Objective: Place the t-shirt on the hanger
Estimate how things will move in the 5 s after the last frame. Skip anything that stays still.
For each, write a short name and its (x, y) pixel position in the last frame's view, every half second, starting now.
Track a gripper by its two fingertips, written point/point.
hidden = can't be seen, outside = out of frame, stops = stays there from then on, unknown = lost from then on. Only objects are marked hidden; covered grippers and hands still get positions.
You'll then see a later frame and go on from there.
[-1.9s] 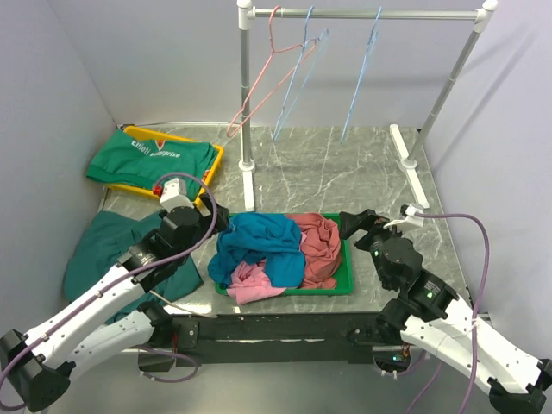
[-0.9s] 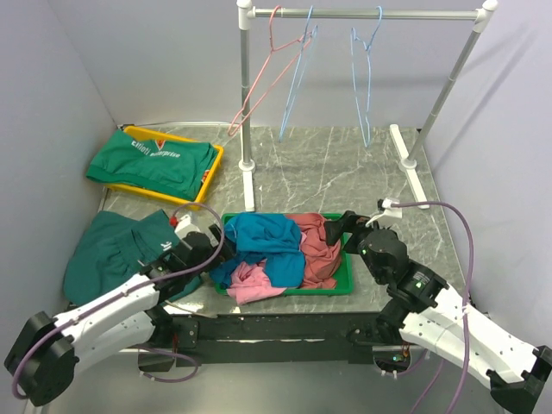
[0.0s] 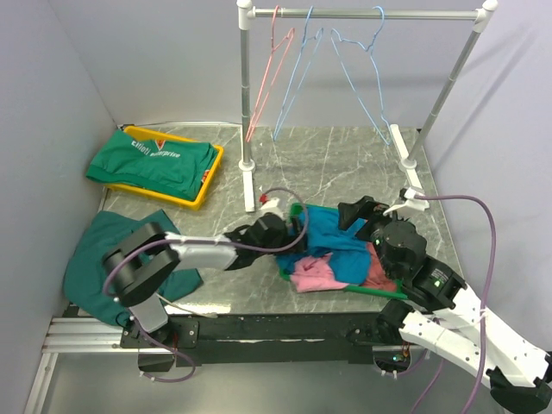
blue t-shirt: (328, 244) (369, 254) (379, 260) (379, 259) (378, 257) (369, 202) (325, 214) (255, 245) (255, 245) (255, 241) (255, 234)
green plastic bin: (348, 253) (393, 259) (409, 262) stops
pink garment: (326, 262) (374, 267) (386, 266) stops
dusty red garment: (378, 254) (422, 257) (434, 259) stops
robot's left gripper: (289, 245)/(311, 243) (331, 256)/(352, 257) (332, 255)/(354, 257) (291, 243)/(313, 241) (269, 237)/(289, 234) (250, 218)/(270, 213) (219, 200)/(240, 191) (209, 214)/(233, 203) (215, 233)/(233, 226) (238, 206)/(257, 201) (254, 208)/(254, 208)
robot's right gripper: (340, 203)/(368, 211) (352, 203)/(381, 212) (350, 199)/(381, 209) (363, 227)/(390, 242) (369, 246)/(380, 254) (401, 172)/(401, 172) (329, 161)/(329, 161) (266, 220)/(291, 220) (278, 229)/(292, 230) (278, 219)/(292, 221) (288, 221)/(288, 221)

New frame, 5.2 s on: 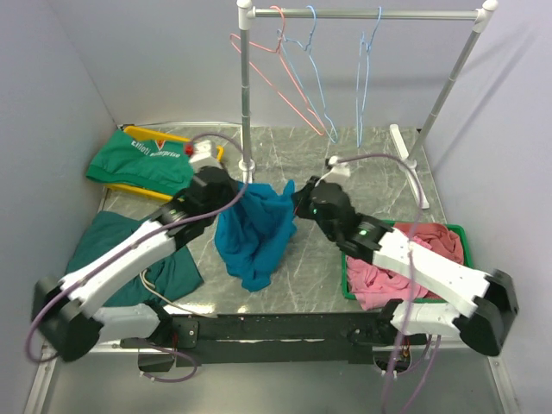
blue t-shirt: (254, 230) (253, 183) (249, 204) (242, 226) (232, 238) (231, 242) (231, 243) (230, 243) (227, 241) (226, 240) (233, 233)
robot's left gripper: (236, 183)/(236, 183) (189, 119)/(189, 119) (189, 136)/(189, 136) (221, 207)/(221, 207) (202, 199)/(217, 195) (258, 208)/(274, 211) (272, 216)/(287, 221) (275, 217)/(275, 217) (272, 201)/(272, 201) (271, 199)/(271, 199) (269, 192)/(269, 192)
robot's right gripper: (294, 195)/(294, 195) (315, 93)/(315, 93) (305, 120)/(305, 120) (256, 168)/(256, 168) (216, 177)/(242, 174) (292, 224)/(311, 227) (297, 248)/(313, 252) (268, 263)/(282, 263) (240, 273)/(246, 272) (241, 270)/(249, 269) (248, 263)/(248, 263)

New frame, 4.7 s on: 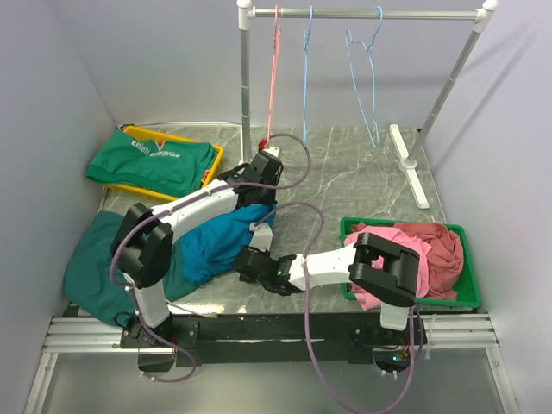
blue t-shirt: (226, 240) (237, 230) (247, 221) (254, 202) (259, 184) (261, 237) (263, 248) stops
robot's left gripper: (270, 198)/(270, 198) (265, 189)/(265, 189) (231, 158)/(231, 158) (181, 102)/(181, 102) (169, 79)/(169, 79) (219, 212)/(219, 212) (217, 219)/(234, 213) (216, 205)/(235, 200) stops
robot's right gripper: (240, 267)/(248, 266) (259, 262)/(259, 262) (285, 226)/(285, 226) (322, 144)/(322, 144) (341, 95)/(341, 95) (302, 228)/(302, 228) (285, 203)/(312, 201) (361, 98)/(392, 105) (364, 85)/(388, 88) (363, 89)/(379, 90) (374, 90)/(374, 90)

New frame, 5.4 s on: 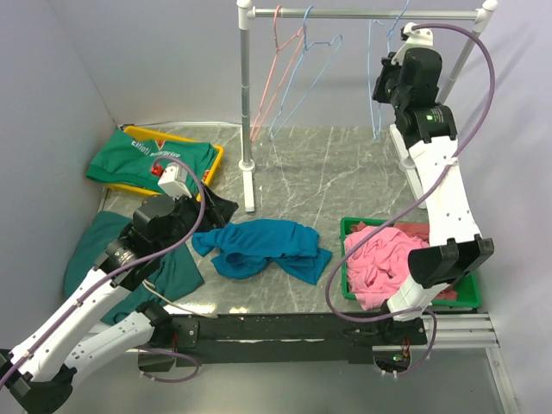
light blue wire hanger: (383, 65) (392, 76) (340, 174) (300, 221) (304, 250) (304, 262) (291, 255) (289, 250) (287, 248) (273, 245) (251, 238)
robot's left gripper: (216, 206)/(236, 204) (216, 208)/(236, 205) (215, 246)/(228, 242) (220, 263)/(231, 260) (220, 253)/(223, 252) (220, 236)/(220, 236) (224, 232)/(224, 232) (222, 234)/(222, 234) (222, 223)/(222, 223) (233, 215)/(233, 215) (233, 212)/(233, 212)
robot's right gripper: (380, 80)/(380, 80) (388, 95)/(388, 95) (342, 194)/(342, 194) (313, 237)/(313, 237) (320, 265)/(320, 265) (321, 280)/(321, 280) (308, 270)/(308, 270) (307, 263)/(307, 263) (305, 265)/(305, 265) (289, 258)/(289, 258) (262, 245)/(262, 245)

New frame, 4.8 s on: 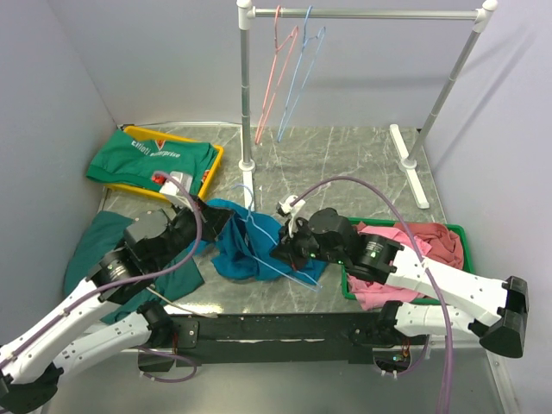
light blue wire hanger: (259, 239) (240, 236) (233, 240) (234, 242) (237, 235) (239, 225) (240, 223) (239, 223) (237, 219) (232, 215) (230, 209)
robot's left gripper: (233, 210)/(233, 210) (228, 217)/(231, 217) (219, 218)/(231, 221) (236, 214)/(239, 215) (230, 207)/(233, 207) (231, 192)/(235, 192) (233, 192)/(237, 192) (234, 192)/(237, 192) (226, 189)/(230, 189) (217, 185)/(220, 185) (210, 184)/(213, 184)
robot's right gripper: (270, 253)/(270, 253) (251, 251)/(251, 251) (244, 254)/(244, 254) (243, 255)/(243, 255) (263, 238)/(283, 225) (256, 270)/(274, 258) (251, 282)/(267, 275) (258, 273)/(258, 273) (284, 250)/(284, 250) (293, 241)/(293, 241) (308, 237)/(308, 237)

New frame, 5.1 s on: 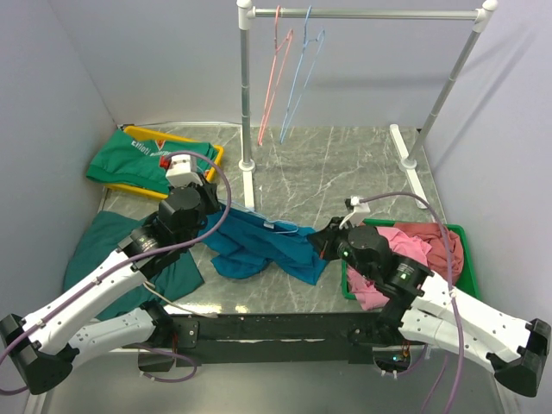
blue t-shirt: (261, 243) (263, 236) (263, 217) (269, 209) (264, 215) (259, 220) (255, 226) stops
light blue wire hanger: (229, 208) (226, 195) (207, 163) (216, 156) (215, 161) (215, 166) (214, 170) (214, 173) (214, 173) (211, 173) (207, 173)
robot's left gripper: (210, 184)/(213, 183) (208, 179)/(212, 179) (210, 142)/(214, 141) (225, 147)/(229, 146) (229, 145)/(232, 145) (227, 160)/(230, 160) (220, 157)/(224, 157) (217, 155)/(221, 155) (217, 155)/(221, 155) (215, 154)/(219, 154) (210, 149)/(213, 149)
robot's right gripper: (310, 235)/(310, 235) (309, 210)/(309, 210) (271, 168)/(271, 168) (270, 149)/(270, 149) (282, 165)/(282, 165) (276, 170)/(287, 167) (297, 216)/(314, 207) (277, 247)/(300, 237) (291, 237)/(291, 237) (341, 214)/(341, 214) (323, 231)/(345, 225)

